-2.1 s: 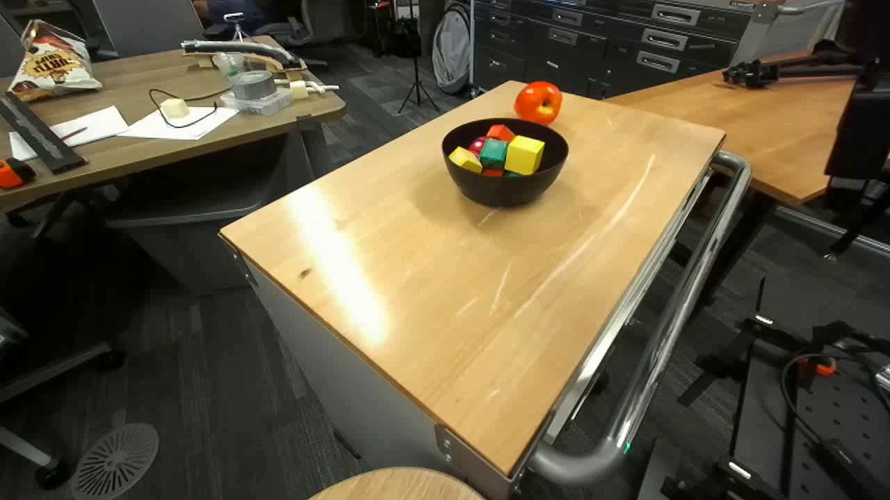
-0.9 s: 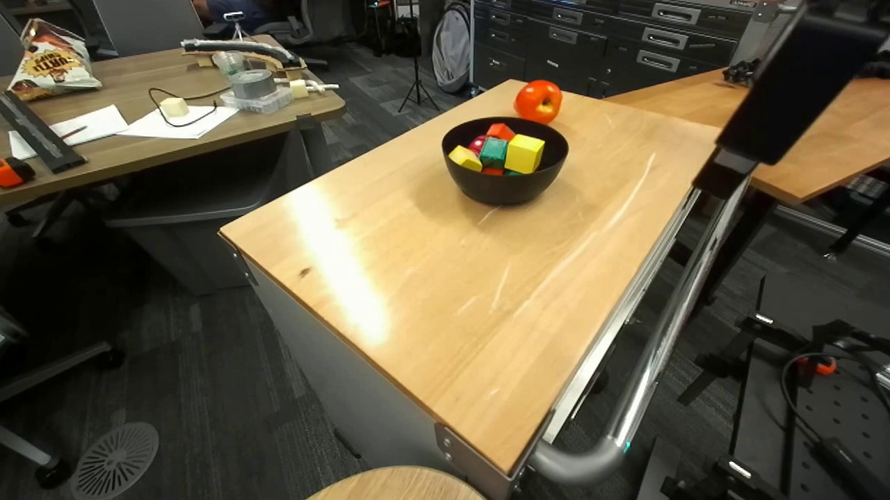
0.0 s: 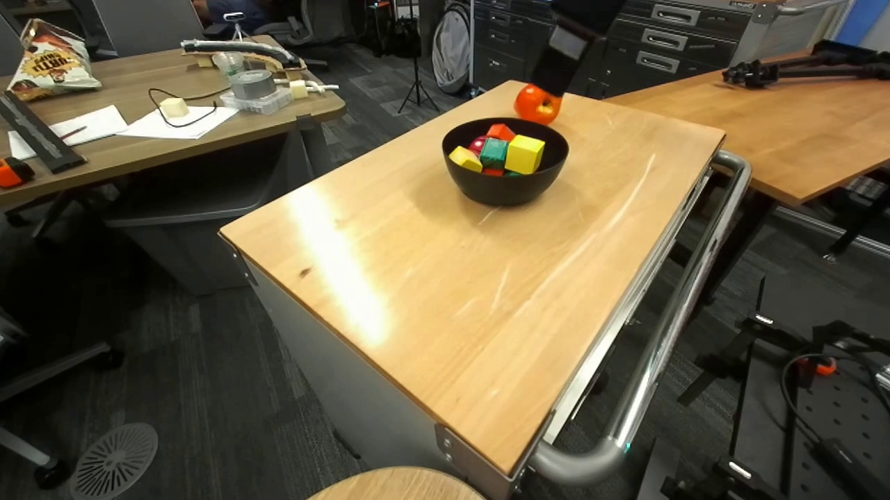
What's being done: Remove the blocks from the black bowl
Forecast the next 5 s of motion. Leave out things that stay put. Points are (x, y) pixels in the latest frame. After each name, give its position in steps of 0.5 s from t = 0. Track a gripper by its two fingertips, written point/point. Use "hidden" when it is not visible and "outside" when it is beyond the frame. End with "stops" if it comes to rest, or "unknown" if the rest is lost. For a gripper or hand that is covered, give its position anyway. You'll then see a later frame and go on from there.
gripper: (580, 27)/(545, 85) (553, 13)/(513, 66) (555, 37)/(525, 82) (559, 70)/(527, 100) (552, 99)/(519, 128) (543, 125)/(509, 154) (528, 142)/(502, 165) (520, 156)/(513, 161) (473, 122)/(465, 125) (503, 104)/(472, 118) (526, 117)/(477, 133)

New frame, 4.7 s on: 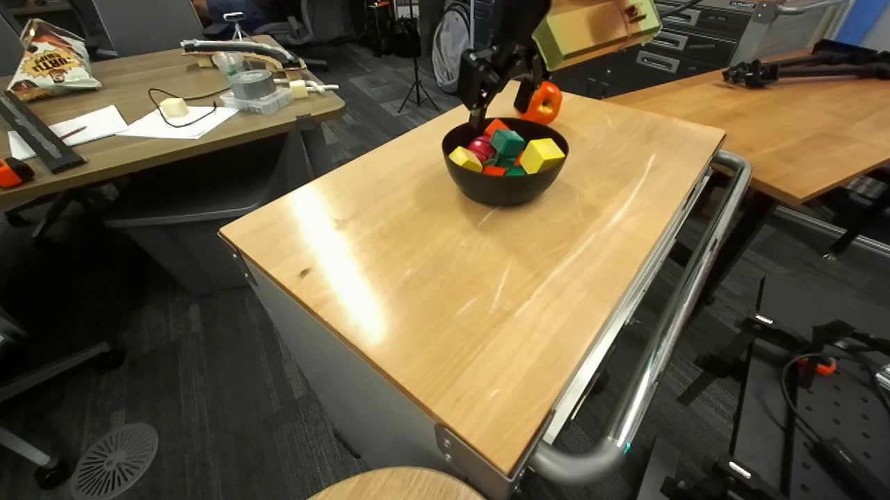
green block: (506, 143) (509, 144) (512, 144) (486, 151) (441, 162) (461, 233) (479, 289) (484, 296) stops
gripper: (515, 112)/(476, 128) (529, 123)/(481, 137) (519, 141)/(495, 146) (505, 144)/(479, 147) (444, 163)/(411, 172) (464, 258)/(438, 277) (480, 267)/(447, 293) (488, 117)/(427, 133) (525, 81)/(467, 87) (517, 103)/(461, 106) (525, 121)/(473, 123)

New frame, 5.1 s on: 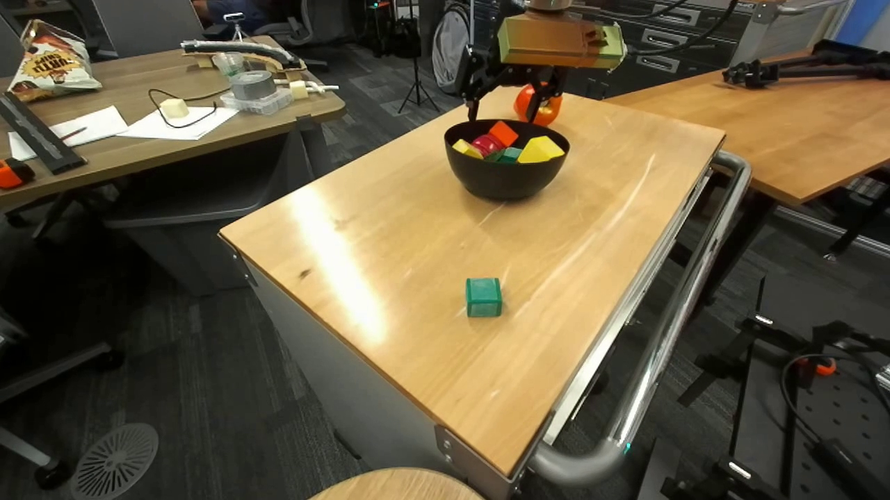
yellow block: (540, 154) (537, 158) (527, 163) stops
black bowl: (506, 158) (503, 162) (496, 164) (494, 164) (492, 164) stops
gripper: (526, 121)/(473, 123) (524, 121)/(469, 120) (527, 125)/(472, 125) (521, 124)/(464, 124) (515, 128)/(457, 130) (519, 147)/(462, 149) (506, 157)/(470, 159) (488, 153)/(463, 154) (449, 82)/(440, 81) (491, 124)/(448, 125) (507, 156)/(467, 159)

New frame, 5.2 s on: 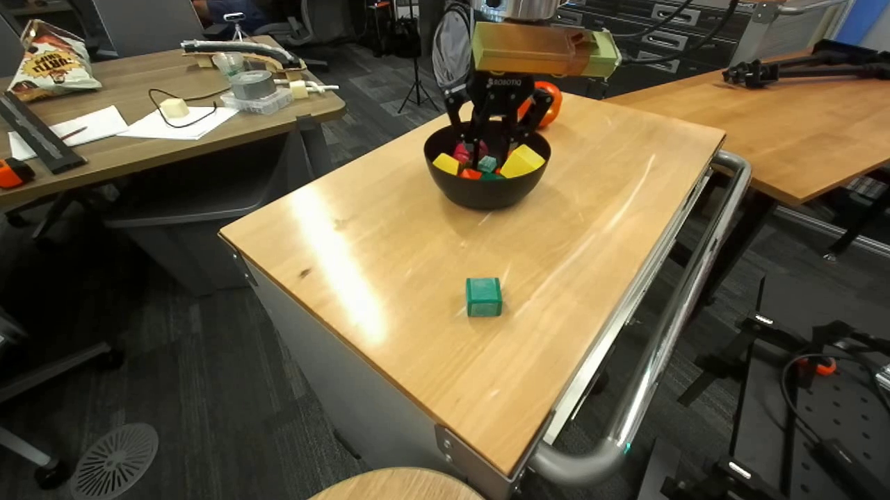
gripper: (499, 166)/(473, 168) (484, 168)/(477, 168) (473, 158)/(466, 158) (486, 155)/(452, 156) (484, 161)/(459, 161) (475, 164)/(469, 164) (442, 100)/(435, 100) (471, 100)/(436, 99) (504, 143)/(449, 147) (489, 160)/(467, 162) (481, 161)/(476, 162)

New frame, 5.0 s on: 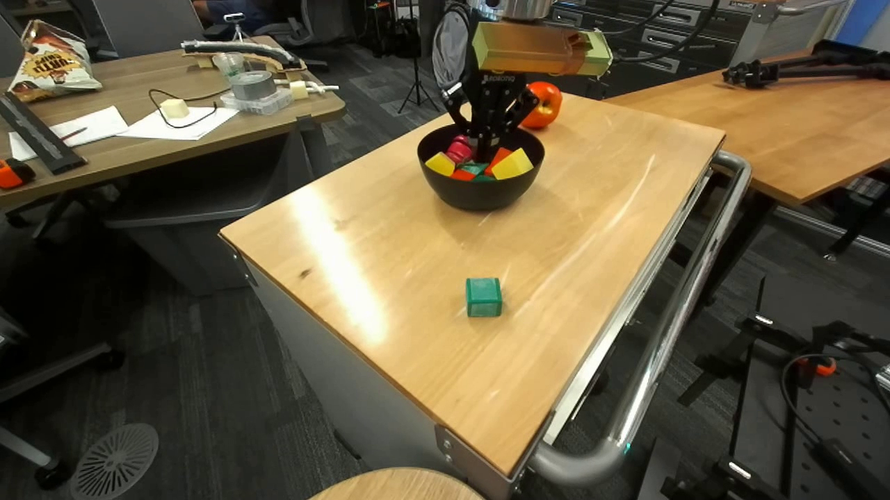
yellow block: (512, 167) (517, 163) (535, 164) (536, 164) (541, 165) (536, 161) (471, 135) (429, 206) (420, 240) stops
black bowl: (481, 165) (482, 165) (499, 165) (500, 165) (508, 165) stops
gripper: (481, 161)/(476, 162) (489, 163)/(482, 164) (528, 159)/(487, 168) (549, 154)/(492, 170) (559, 167)/(514, 184) (548, 174)/(524, 183) (485, 135)/(458, 139) (438, 216)/(411, 224) (435, 230)/(391, 244) (468, 119)/(402, 126) (481, 103)/(414, 106)

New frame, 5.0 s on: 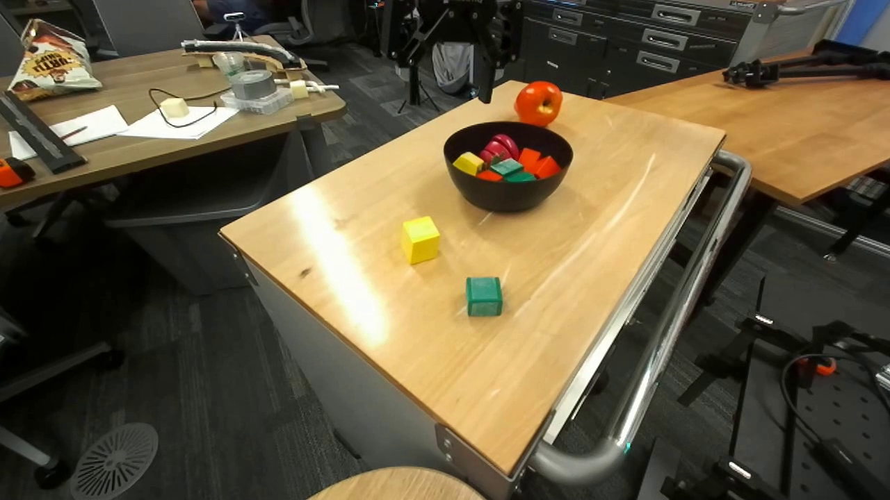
gripper: (481, 103)/(414, 106) (481, 93)/(433, 89) (494, 104)/(479, 103) (503, 136)/(499, 136) (495, 160)/(492, 160) (487, 157)/(473, 156) (502, 158)/(452, 154) (486, 169)/(455, 166) (493, 169)/(463, 167) (487, 180)/(469, 180) (485, 172)/(478, 172)

